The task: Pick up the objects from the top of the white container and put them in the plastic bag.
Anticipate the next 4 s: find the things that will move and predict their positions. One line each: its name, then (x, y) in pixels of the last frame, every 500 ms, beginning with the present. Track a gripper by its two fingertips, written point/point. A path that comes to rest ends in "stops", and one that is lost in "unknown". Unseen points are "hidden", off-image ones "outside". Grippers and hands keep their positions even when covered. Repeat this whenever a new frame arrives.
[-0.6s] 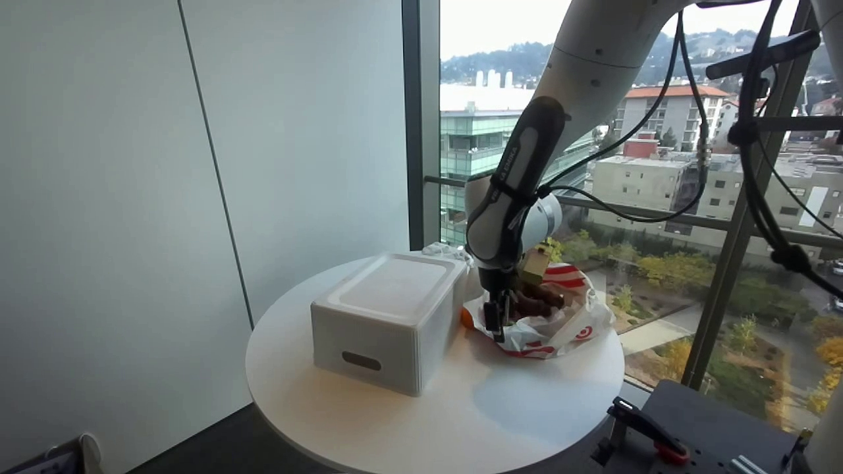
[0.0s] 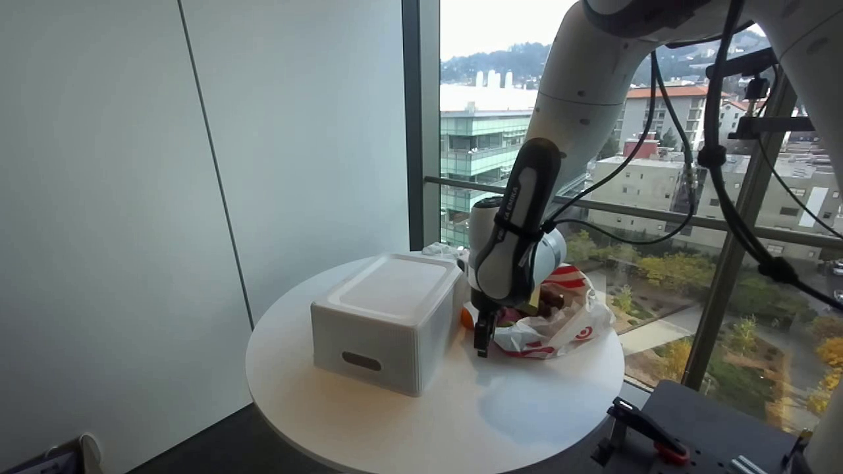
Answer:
gripper: (490, 330)/(483, 355) (487, 322)/(482, 348) (492, 329)/(488, 356) (487, 337)/(484, 349) (502, 348)/(502, 350) (512, 357)/(511, 358) (506, 341)/(503, 341) (483, 314)/(481, 313) (459, 256)/(457, 254)

